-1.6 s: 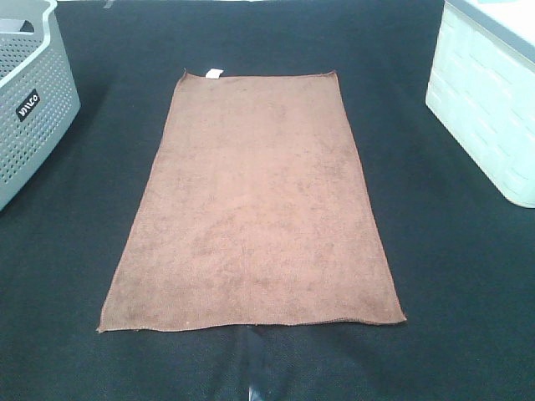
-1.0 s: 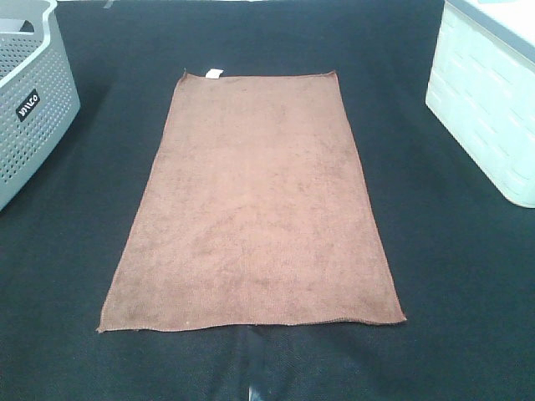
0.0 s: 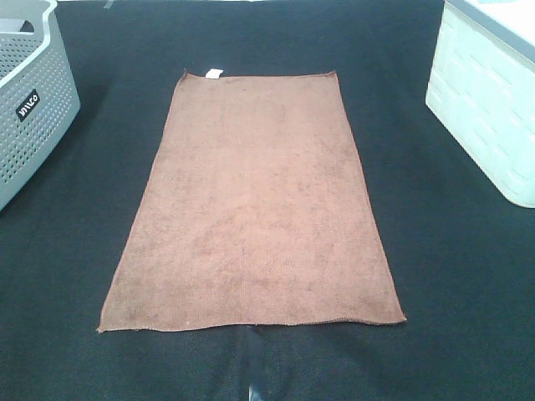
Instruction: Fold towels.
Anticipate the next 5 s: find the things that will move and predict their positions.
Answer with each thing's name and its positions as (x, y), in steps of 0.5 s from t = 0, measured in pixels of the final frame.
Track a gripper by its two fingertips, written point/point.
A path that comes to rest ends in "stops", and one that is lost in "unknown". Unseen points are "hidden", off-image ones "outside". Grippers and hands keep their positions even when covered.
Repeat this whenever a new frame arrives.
left gripper: outside outside outside outside outside outside outside (31, 237)/(0, 256) (90, 258)/(52, 278) (146, 275)/(104, 298) (156, 284)/(133, 300)
right gripper: outside outside outside outside outside outside outside (478, 235)/(533, 253) (431, 259)/(485, 280) (383, 281)/(433, 303) (363, 287)/(391, 301)

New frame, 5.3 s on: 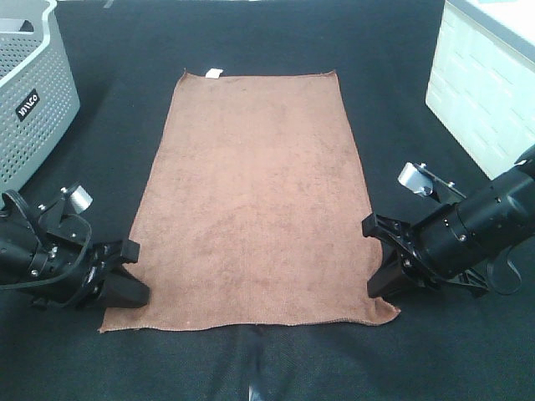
brown towel: (254, 206) (255, 205) (256, 205) (258, 205) (259, 206) (246, 224) (236, 238) (238, 190) (239, 167) (242, 148) (244, 141)
left gripper: (149, 293)/(144, 302) (128, 283)/(123, 291) (136, 279)/(119, 291) (146, 276)/(116, 291) (142, 290)/(129, 300) (87, 310)/(82, 318) (55, 316)/(49, 326) (88, 202)/(83, 210) (127, 123)/(122, 129) (159, 83)/(154, 89) (162, 80)/(157, 86)
right gripper: (369, 290)/(374, 296) (379, 273)/(384, 280) (384, 272)/(388, 279) (388, 272)/(392, 280) (390, 274)/(394, 282) (397, 300)/(401, 308) (404, 320)/(409, 329) (382, 189)/(387, 196) (354, 118)/(359, 123) (333, 86)/(338, 91) (331, 89)/(335, 94)

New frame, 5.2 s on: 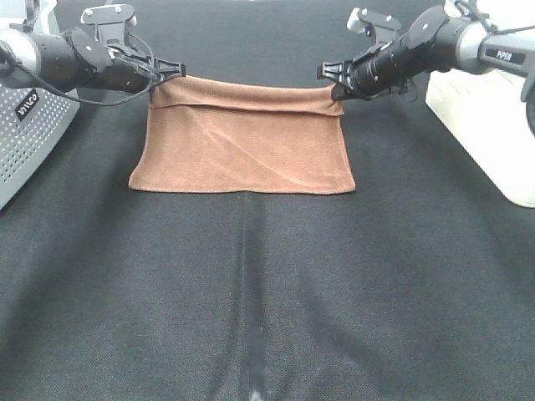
brown towel: (244, 140) (244, 148) (244, 148) (244, 148) (244, 148) (248, 147) (248, 149) (246, 151) (244, 153) (241, 148) (240, 147)
left gripper: (160, 83)/(155, 88) (170, 99)/(132, 105) (170, 138)/(127, 148) (162, 160)/(117, 172) (173, 167)/(127, 177) (170, 177)/(160, 177) (160, 174)/(153, 175) (156, 167)/(149, 168) (152, 160)/(145, 161) (152, 132)/(146, 133) (169, 132)/(146, 135)
right gripper: (332, 94)/(336, 99) (320, 107)/(359, 116) (328, 141)/(372, 149) (331, 148)/(375, 155) (327, 166)/(369, 178) (332, 181)/(340, 184) (341, 169)/(347, 170) (345, 160)/(350, 162) (348, 153)/(353, 154) (340, 140)/(345, 142) (326, 140)/(348, 145)

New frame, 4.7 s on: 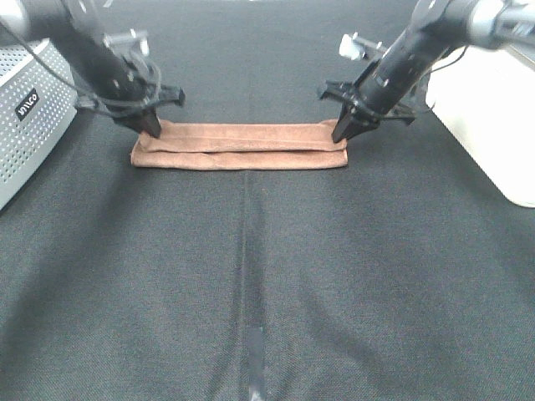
brown towel: (240, 146) (240, 147) (240, 148) (242, 148) (243, 148) (217, 134) (260, 134) (264, 139) (269, 143) stops
left gripper: (159, 134)/(154, 136) (178, 131)/(140, 134) (176, 140)/(131, 147) (172, 144)/(146, 148) (166, 141)/(160, 142) (159, 85)/(151, 88) (273, 99)/(266, 103) (255, 52)/(227, 71) (237, 16)/(192, 46) (221, 40)/(177, 66) (207, 61)/(164, 84)
right gripper: (334, 139)/(339, 140) (320, 140)/(357, 149) (321, 136)/(363, 145) (321, 135)/(366, 144) (322, 133)/(367, 143) (326, 112)/(373, 122) (343, 85)/(394, 93) (308, 80)/(352, 100) (280, 78)/(317, 108) (291, 94)/(327, 120) (305, 104)/(342, 126)

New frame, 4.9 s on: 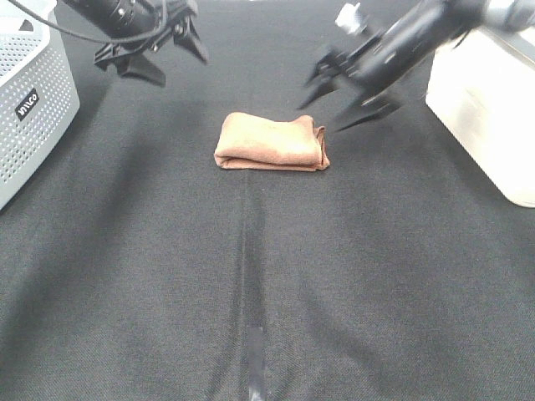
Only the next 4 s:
left gripper: (207, 61)/(164, 84) outside outside (23, 86)/(0, 90) outside outside outside outside outside
right gripper: (300, 107)/(336, 130) (337, 84)/(383, 99) (398, 101)/(448, 114) (489, 172)/(533, 193) outside outside outside outside outside

